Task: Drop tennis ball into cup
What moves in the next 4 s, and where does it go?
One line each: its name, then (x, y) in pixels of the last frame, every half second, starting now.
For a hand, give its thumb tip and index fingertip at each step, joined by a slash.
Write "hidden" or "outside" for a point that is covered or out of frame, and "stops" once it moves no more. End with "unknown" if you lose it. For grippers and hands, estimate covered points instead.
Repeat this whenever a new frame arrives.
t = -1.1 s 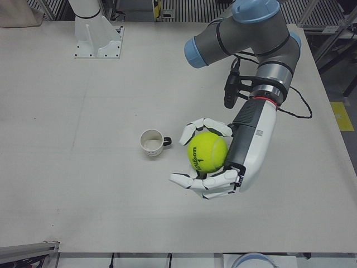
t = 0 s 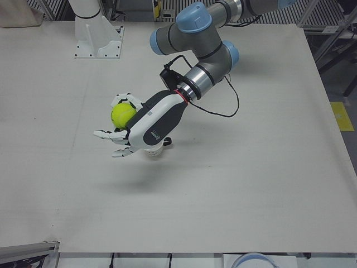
yellow tennis ball: (124, 116) (126, 116) (136, 118) (146, 120) (151, 128) (153, 139) (153, 143) stops
white five-fingered robot hand: (112, 106)/(94, 133) (117, 107)/(101, 133) (126, 109)/(111, 137) (135, 112)/(122, 141) (138, 113)/(128, 149) (136, 113)/(130, 158) (138, 106)/(142, 173) (143, 95)/(158, 191) (169, 99)/(204, 204)

